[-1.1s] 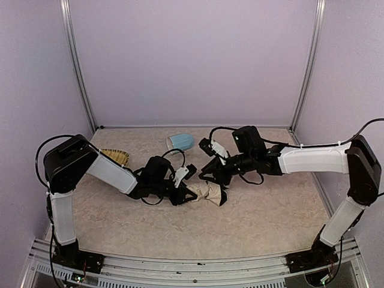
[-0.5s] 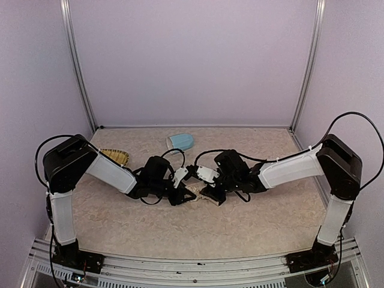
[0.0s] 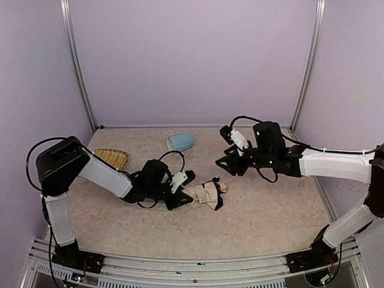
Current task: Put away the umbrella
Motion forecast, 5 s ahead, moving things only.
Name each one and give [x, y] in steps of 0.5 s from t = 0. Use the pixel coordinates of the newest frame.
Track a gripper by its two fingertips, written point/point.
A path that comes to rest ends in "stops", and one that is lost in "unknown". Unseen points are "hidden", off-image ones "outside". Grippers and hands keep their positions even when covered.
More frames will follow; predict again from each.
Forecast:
beige and black folded umbrella: [203, 194] [203, 194] [202, 197] [205, 206] [208, 210] [207, 209] [207, 209] [207, 209] [207, 209] hidden hidden
robot's left gripper: [189, 196]/[191, 201] [189, 196]/[191, 201] [188, 197]/[190, 202] [191, 207]/[191, 214] [191, 194]/[191, 218] [179, 186]/[184, 215] [123, 158]/[145, 163] [91, 167]/[110, 159] [96, 162]/[115, 155] [99, 160]/[118, 155] [100, 159]/[119, 155]
robot's right gripper: [217, 163]/[226, 153] [228, 184]/[229, 183] [208, 178]/[208, 178] [222, 161]/[225, 159] [212, 178]/[218, 169] [201, 197]/[205, 185] [225, 157]/[234, 149] [267, 151]/[277, 149] [199, 207]/[202, 190] [200, 206]/[201, 199] [228, 135]/[233, 129]

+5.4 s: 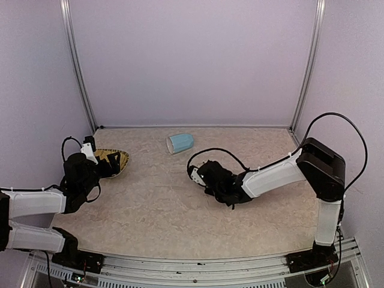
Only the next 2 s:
robot's left gripper: [99, 157]/[119, 153] [100, 157]/[119, 153] [100, 157]/[119, 153] [96, 156]/[116, 153] [81, 158]/[102, 152]
robot's right gripper: [212, 178]/[215, 171] [196, 208]/[199, 200] [194, 222]/[200, 200] [237, 148]/[253, 137] [295, 161]/[314, 167]

